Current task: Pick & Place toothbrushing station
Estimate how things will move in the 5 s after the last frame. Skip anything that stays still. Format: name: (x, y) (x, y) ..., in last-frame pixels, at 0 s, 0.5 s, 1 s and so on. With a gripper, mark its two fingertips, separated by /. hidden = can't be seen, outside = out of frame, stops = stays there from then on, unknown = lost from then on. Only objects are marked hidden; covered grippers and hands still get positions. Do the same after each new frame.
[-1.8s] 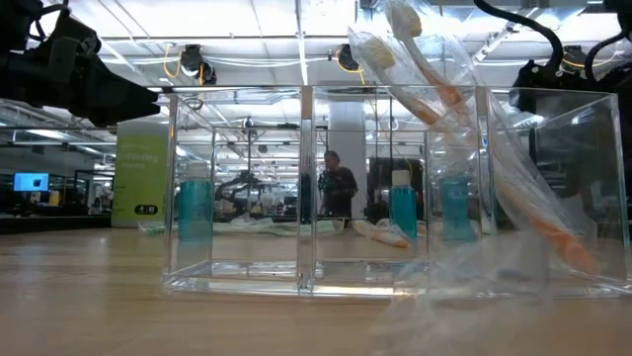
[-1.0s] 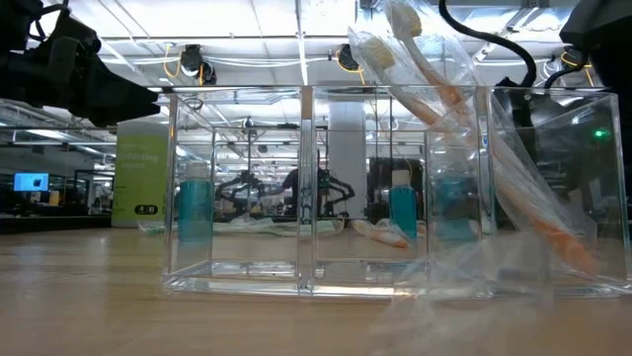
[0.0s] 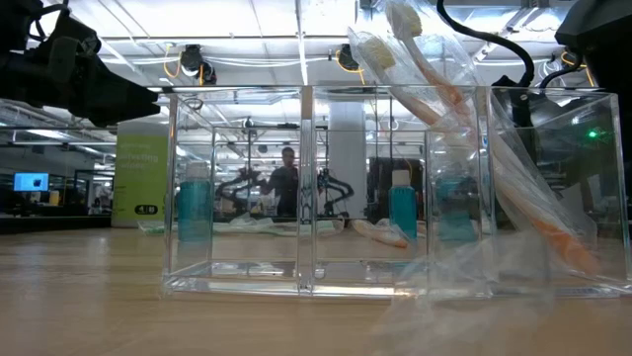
blue mouthwash bottle: (455, 202) (442, 144) (447, 57) (450, 6) (454, 4) (453, 3) (453, 3) (452, 5) (447, 10) (442, 14) (439, 15)
robot's left gripper: (162, 109)/(159, 99) (162, 109)/(159, 99) (162, 109)/(159, 99) (164, 81)/(160, 53) (182, 45)/(168, 5) outside outside outside outside outside outside
robot's right gripper: (446, 218)/(451, 216) (417, 158)/(421, 159) (418, 41)/(417, 51) outside/(438, 5) outside outside outside outside (443, 4)/(432, 20) (437, 16)/(426, 31) (436, 11)/(426, 27)

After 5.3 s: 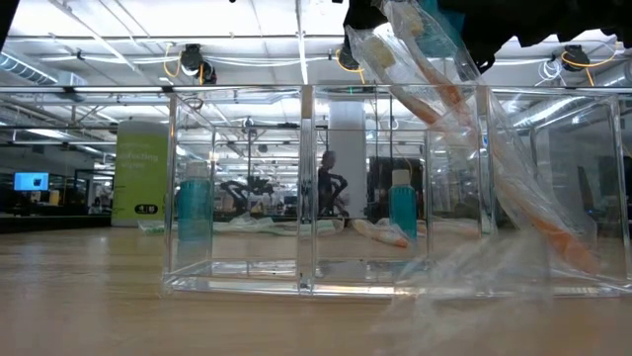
blue mouthwash bottle: (439, 15) (439, 13) (439, 9) (442, 8) (443, 7) (442, 5) hidden hidden (369, 66) (363, 115) (356, 146)
robot's left gripper: outside outside outside outside outside outside outside outside (398, 6)/outside (399, 38)/(399, 16) (392, 96)/(391, 81)
robot's right gripper: (436, 11)/(426, 26) (436, 9)/(426, 25) (439, 1)/(427, 18) (440, 3)/(428, 19) (440, 3)/(429, 20) (463, 14)/(434, 56) outside/(472, 23) outside/(469, 12) stops

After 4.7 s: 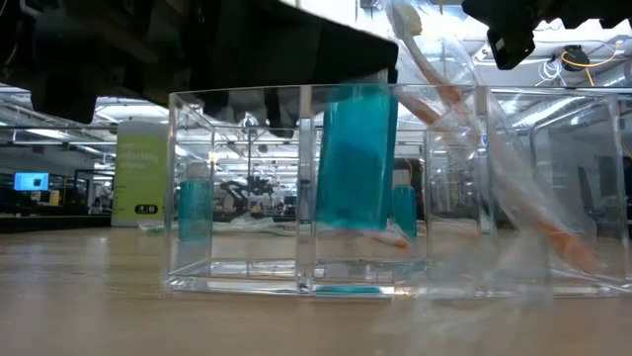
blue mouthwash bottle: (358, 135) (354, 152) (377, 171) stops
clear acrylic organizer: (395, 192) (386, 191) (383, 191) stops
robot's left gripper: (396, 75)/(395, 58) (393, 105)/(393, 85) (394, 100)/(395, 67) (397, 20)/outside outside (279, 151)/(277, 144) (270, 171)/(259, 156) (283, 104)/(273, 82) (298, 103)/(295, 84) stops
robot's right gripper: outside/(468, 10) outside/(468, 10) outside/(468, 11) outside/(468, 11) outside/(472, 30) (496, 3)/(467, 48) (496, 4)/(467, 48) (448, 157)/(456, 169) (429, 227)/(441, 234) (437, 245)/(444, 246) (502, 257)/(503, 258)

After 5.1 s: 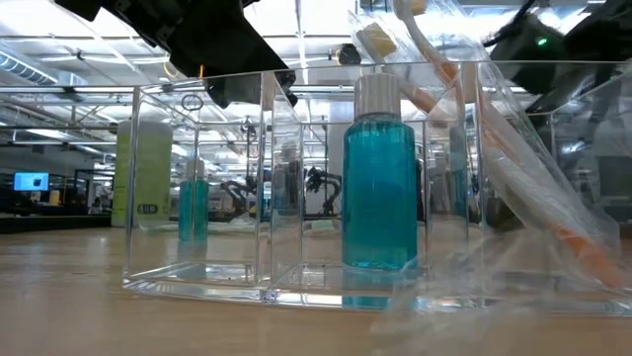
wrapped orange toothbrush: (513, 232) (513, 232) (513, 232) (513, 232) (513, 232) (518, 209) (524, 171) (506, 69) (548, 3) hidden hidden
robot's left gripper: (298, 102)/(296, 82) (299, 102)/(296, 82) (300, 100)/(296, 81) (300, 100)/(296, 81) (300, 101)/(296, 81) (300, 100)/(297, 81) (301, 99)/(298, 79) (304, 94)/(301, 73) (304, 94)/(301, 73) (309, 86)/(307, 62) (309, 86)/(307, 63)
robot's right gripper: (527, 263)/(527, 264) (548, 251)/(546, 252) (511, 197)/(507, 195) (482, 236)/(483, 230) (475, 244)/(475, 239) (479, 261)/(479, 258) (478, 236)/(478, 236) (426, 11)/(426, 11) outside outside outside

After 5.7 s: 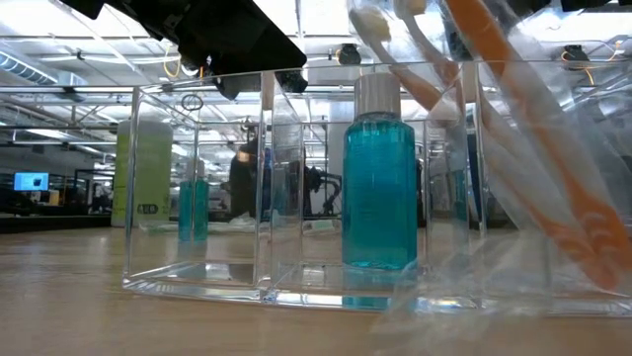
wrapped orange toothbrush: (531, 109) (520, 110) (510, 112) (499, 114) (511, 80) (499, 61) (503, 93) (507, 126) (509, 138) stops
robot's left gripper: (309, 86)/(307, 63) (308, 87)/(306, 65) (308, 87)/(306, 64) (308, 87)/(306, 64) (308, 87)/(306, 64) (308, 87)/(306, 64) (308, 87)/(306, 64) (308, 87)/(306, 64) (308, 87)/(306, 64) (309, 90)/(308, 68) (314, 100)/(317, 79)
robot's right gripper: outside outside outside outside outside outside outside outside outside (418, 63)/(421, 82) (394, 216)/(404, 217)

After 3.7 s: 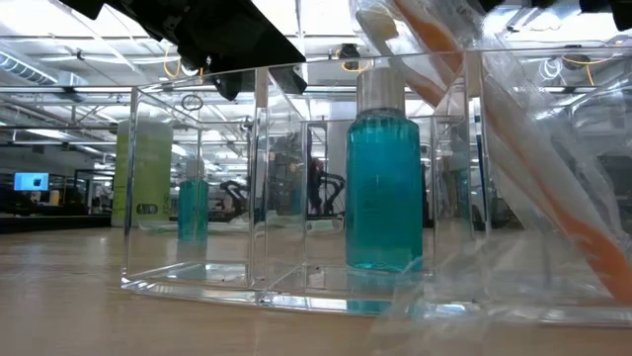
robot's left gripper: (308, 87)/(306, 64) (308, 87)/(306, 64) (311, 95)/(313, 73) (314, 102)/(318, 81) stops
robot's right gripper: outside outside (408, 140)/(414, 148) (378, 226)/(389, 229) (412, 268)/(420, 267) (548, 274)/(548, 271) (624, 257)/(620, 256) outside outside (581, 194)/(568, 204) (522, 231)/(517, 231)

